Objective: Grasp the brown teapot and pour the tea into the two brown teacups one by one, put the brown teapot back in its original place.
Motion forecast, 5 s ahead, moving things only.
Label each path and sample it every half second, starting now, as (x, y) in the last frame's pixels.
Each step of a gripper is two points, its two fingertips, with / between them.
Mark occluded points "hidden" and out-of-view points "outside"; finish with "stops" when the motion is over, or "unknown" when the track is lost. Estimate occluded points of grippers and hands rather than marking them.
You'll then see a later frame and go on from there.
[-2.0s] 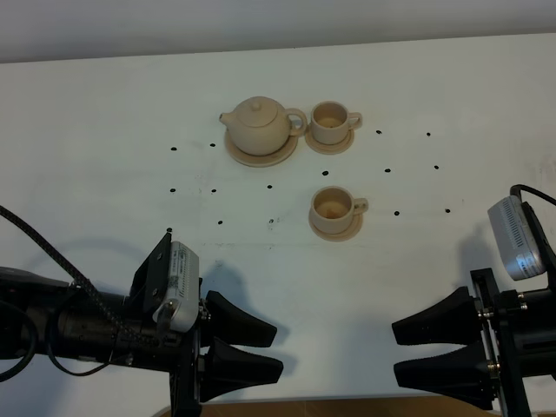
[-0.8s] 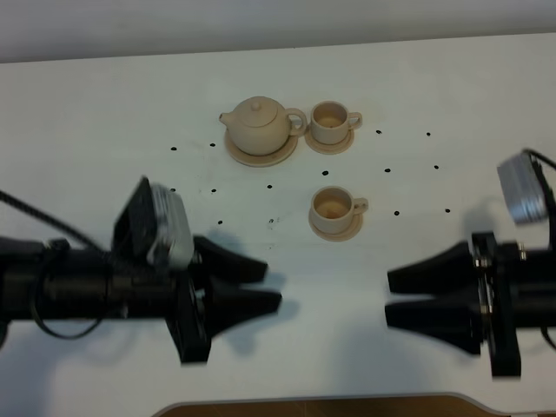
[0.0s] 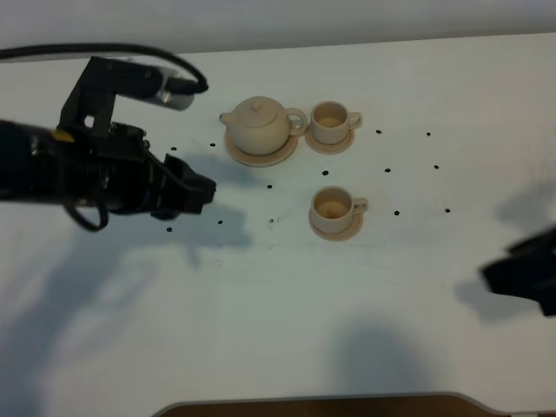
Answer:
left gripper: (206, 182)/(215, 190) (213, 147)/(225, 163) (217, 142)/(228, 158) (225, 130)/(236, 149) (233, 119)/(244, 140) (240, 107)/(252, 131) (292, 98)/(295, 123) (287, 106)/(284, 127) (295, 114)/(289, 134) (299, 117)/(293, 138) (298, 119)/(290, 141)

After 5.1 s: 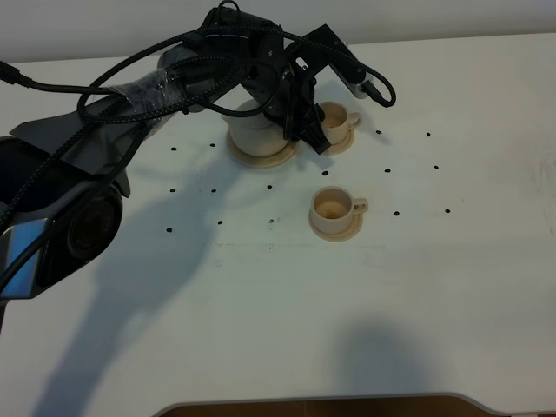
brown teapot: (260, 128) (258, 131) (256, 133) (255, 136) (260, 137) (268, 140) stops
large brown saucer: (262, 141) (261, 143) (259, 146) (258, 148) (263, 149) (270, 152) stops
left gripper: (297, 120)/(289, 142) (295, 125)/(286, 146) (293, 130)/(284, 150) (293, 136)/(283, 155) (292, 148)/(281, 166) (285, 164)/(269, 178) (282, 171)/(264, 182) (287, 169)/(269, 180) (285, 165)/(272, 175) (248, 148)/(265, 162) (227, 144)/(256, 160)

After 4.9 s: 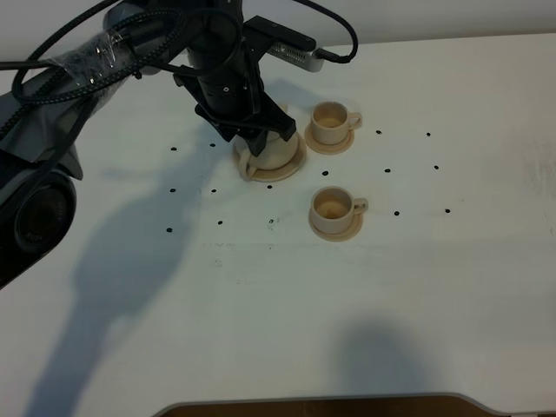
brown teapot: (268, 141) (268, 141) (268, 141) (268, 141) (269, 140) (270, 138) (269, 140) (268, 135) (274, 122) (277, 115) (275, 113)
left gripper: (228, 141)/(256, 156) (225, 156)/(253, 171) (229, 161)/(256, 175) (230, 160)/(257, 174) (235, 162)/(254, 172) (239, 161)/(250, 167) (237, 157)/(248, 162) (233, 146)/(243, 152) (236, 132)/(245, 139) (238, 125)/(246, 132) (239, 126)/(248, 132)

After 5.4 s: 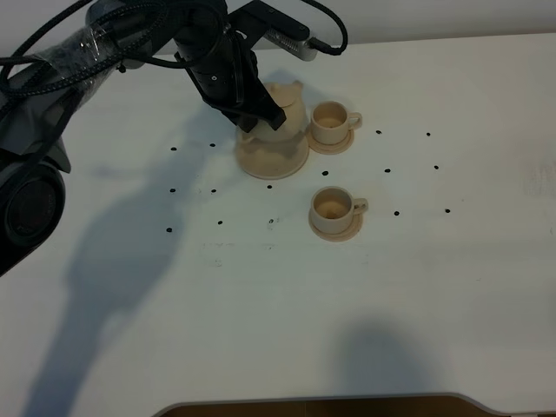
brown teapot: (274, 112) (268, 121) (266, 129) (261, 127) (254, 123) (254, 129) (259, 139) (264, 141) (278, 155) (282, 162) (285, 162)
left gripper: (239, 127)/(248, 133) (233, 133)/(243, 139) (230, 139)/(240, 145) (224, 138)/(234, 145) (217, 139)/(226, 146) (215, 146)/(222, 154) (220, 146)/(225, 156) (226, 138)/(227, 147) (239, 144)/(238, 153) (246, 145)/(242, 155) (251, 141)/(246, 150)

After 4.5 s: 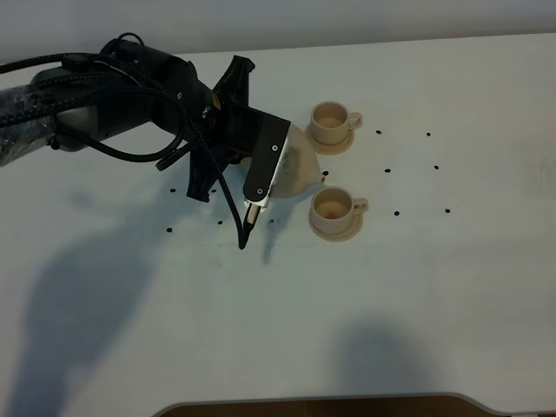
brown teapot: (282, 162) (285, 162) (289, 161) (292, 157) (294, 155) (295, 154) (296, 152) (294, 149) (294, 144) (294, 146) (293, 155)
left gripper: (246, 145)/(242, 155) (251, 141)/(246, 150) (255, 139)/(250, 148) (259, 135)/(254, 144) (262, 132)/(257, 140) (266, 129)/(260, 137) (268, 127)/(261, 134) (268, 123)/(261, 130) (269, 119)/(262, 126) (267, 121)/(261, 129) (262, 133)/(257, 142)

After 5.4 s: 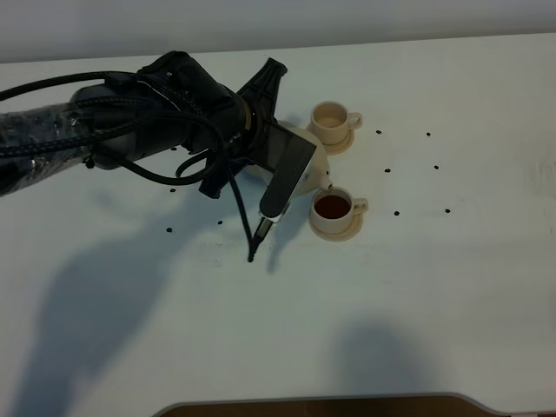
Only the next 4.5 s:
brown teapot: (292, 162) (276, 155) (265, 175) (266, 147) (266, 119) (267, 91) (275, 92) (284, 91) (288, 87) (289, 81)
left gripper: (258, 142)/(254, 152) (239, 149)/(239, 159) (229, 181)/(234, 190) (231, 150)/(234, 159) (232, 119)/(235, 128) (233, 88)/(235, 97) (242, 85)/(242, 94) (250, 80)/(249, 89) (256, 74)/(253, 83) (258, 65)/(254, 74)

